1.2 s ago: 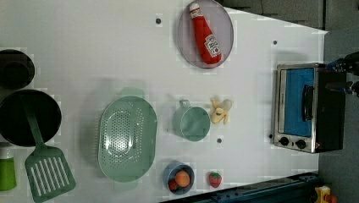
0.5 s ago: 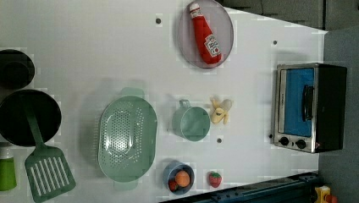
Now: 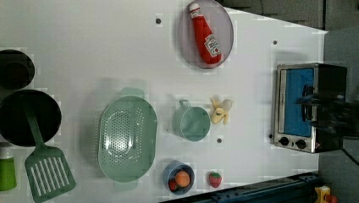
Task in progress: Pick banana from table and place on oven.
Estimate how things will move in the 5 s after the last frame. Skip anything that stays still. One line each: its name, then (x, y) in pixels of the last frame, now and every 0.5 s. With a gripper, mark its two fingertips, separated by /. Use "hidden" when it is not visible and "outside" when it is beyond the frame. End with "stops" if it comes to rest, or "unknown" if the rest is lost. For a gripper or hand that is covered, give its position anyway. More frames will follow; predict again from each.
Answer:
plush peeled banana: (221, 111) (221, 111) (221, 111) (221, 111) (221, 110) (235, 107) (295, 109) (345, 111) (350, 115) (353, 119) (355, 114)
black two-finger gripper: (296, 100)/(309, 123) (268, 102)/(282, 123) (240, 104)/(254, 122) (212, 106)/(227, 121) (213, 111)/(221, 118) (229, 109)/(236, 114) (292, 111)/(298, 119) (342, 114)/(349, 124) (346, 117)/(354, 125) (347, 122)/(355, 129) (353, 115)/(357, 130)

